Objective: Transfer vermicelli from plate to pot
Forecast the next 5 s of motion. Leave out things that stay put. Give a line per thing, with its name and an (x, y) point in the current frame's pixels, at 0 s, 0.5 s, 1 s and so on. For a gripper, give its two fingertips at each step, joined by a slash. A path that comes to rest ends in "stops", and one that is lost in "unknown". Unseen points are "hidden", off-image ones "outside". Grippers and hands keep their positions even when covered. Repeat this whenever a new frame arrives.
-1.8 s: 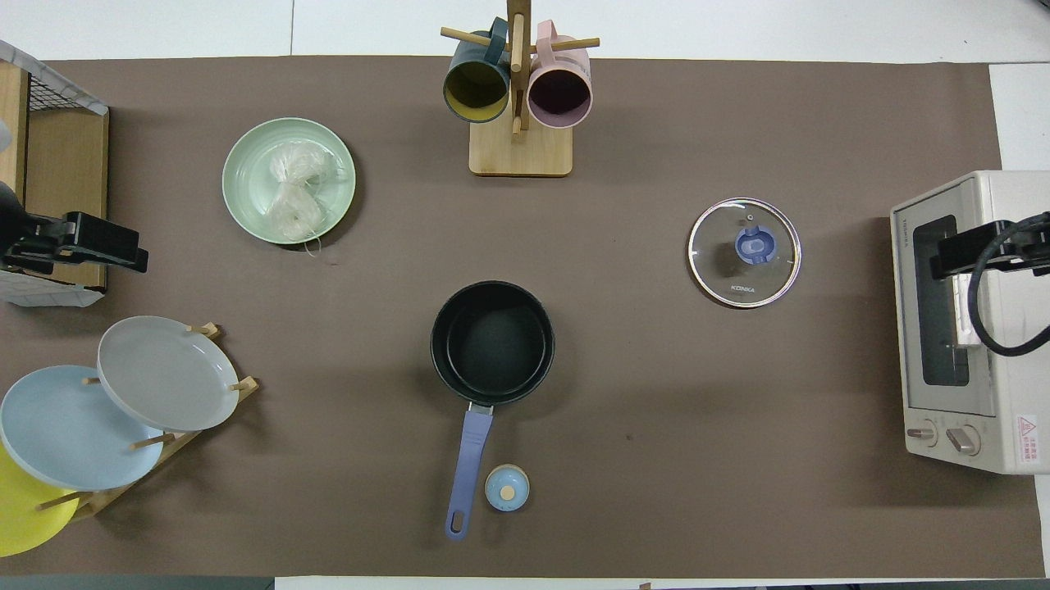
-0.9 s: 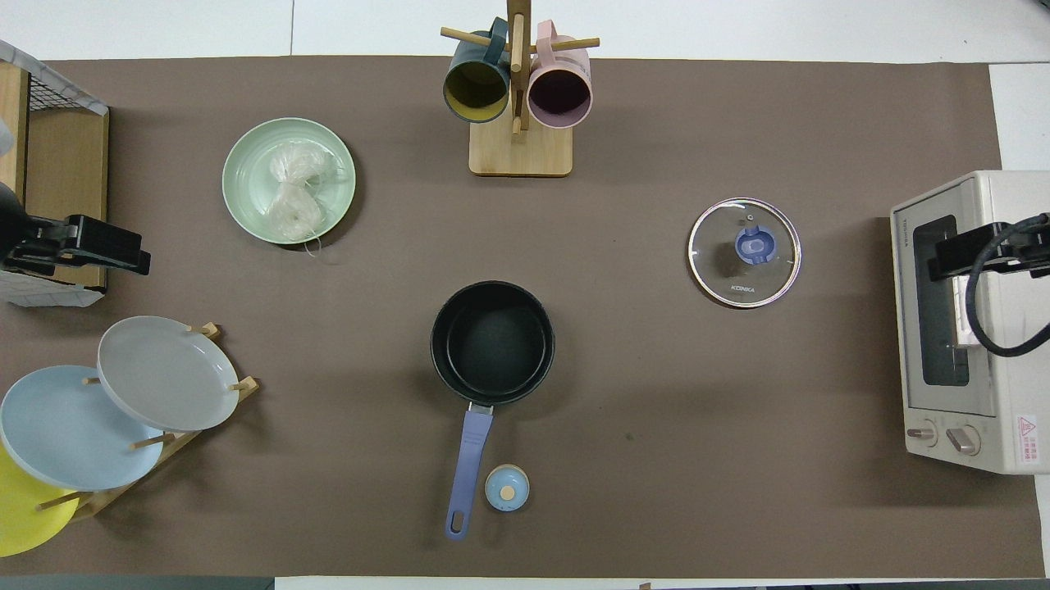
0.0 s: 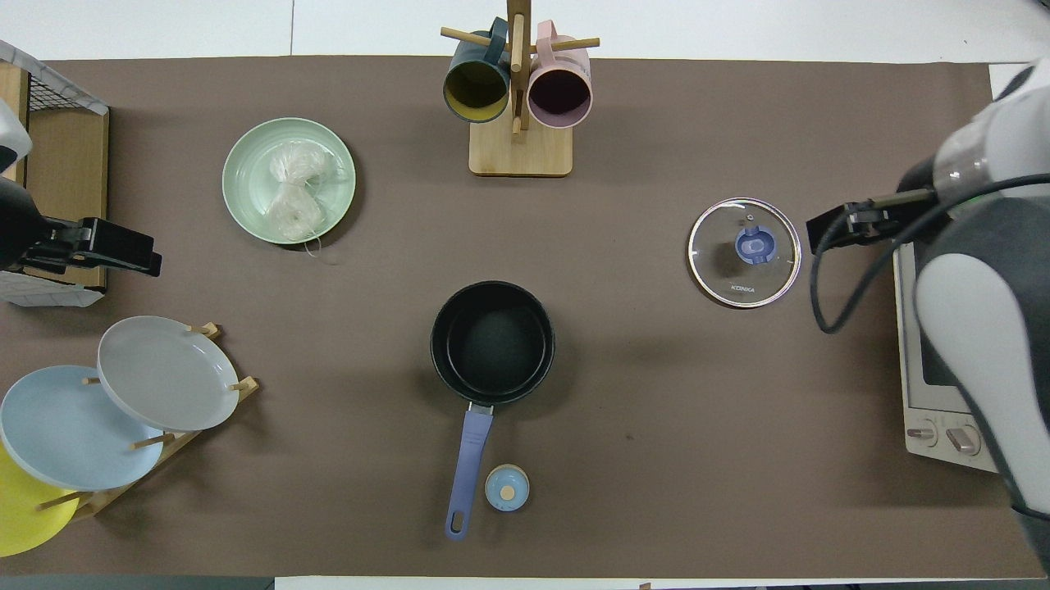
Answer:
white vermicelli bundle: (297, 187) (297, 187) (297, 187) (297, 187) (297, 187) (296, 186) (289, 188) (356, 256) (483, 352) (500, 359) (496, 350)
glass lid with blue knob: (745, 252) (745, 252) (745, 252) (745, 252) (744, 251) (745, 242) (761, 223) stops
robot's left gripper: (149, 263)/(59, 261) (148, 248)/(59, 248) (235, 211)/(163, 210) (300, 191)/(240, 189) (324, 202)/(269, 198) (300, 201)/(286, 200) (287, 185)/(277, 186) (350, 259)/(337, 262) (493, 362)/(481, 363) (503, 359)/(493, 361) (504, 348)/(491, 350)
robot's right gripper: (901, 234)/(818, 244) (809, 191)/(741, 198) (789, 205)/(729, 211) (778, 231)/(720, 236) (769, 236)/(725, 241) (772, 222)/(732, 226) (791, 203)/(747, 209) stops

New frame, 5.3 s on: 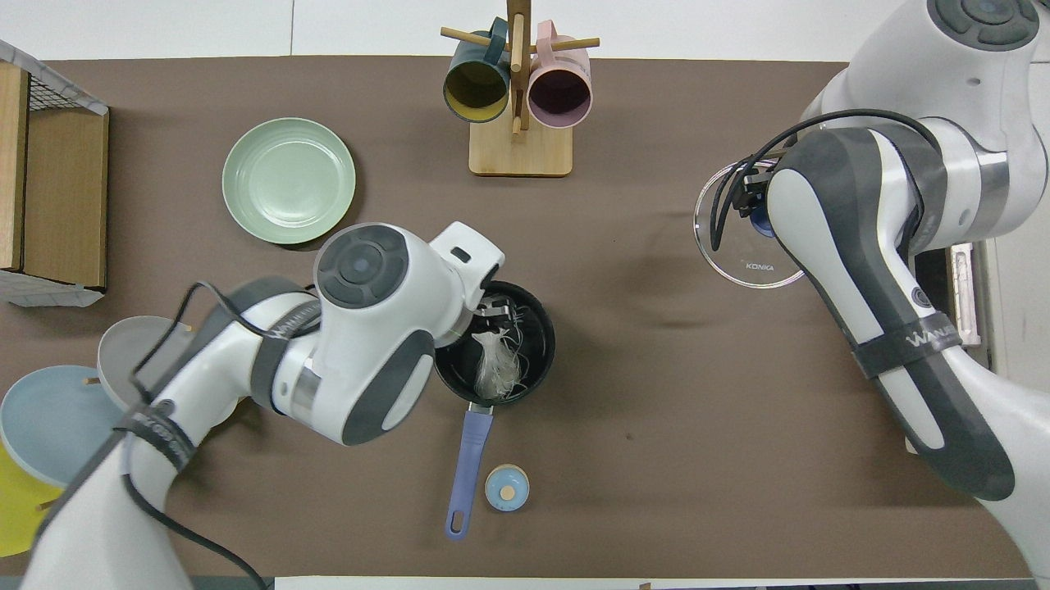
glass lid with blue knob: (758, 225) (602, 272) hidden hidden (491, 344) stops
robot's left gripper: (493, 323)/(451, 329) (285, 252)/(206, 265) (182, 278)/(94, 285) (176, 290)/(86, 296) (181, 273)/(92, 279) (174, 271)/(84, 278) stops
robot's right gripper: (789, 203)/(744, 209) (644, 246)/(595, 249) (512, 301)/(465, 299) (515, 310)/(471, 308) (511, 326)/(467, 323) (517, 334)/(473, 331) (516, 333)/(471, 330) (540, 304)/(473, 299) (720, 236)/(639, 231) (900, 257)/(802, 254) (992, 258)/(891, 259)

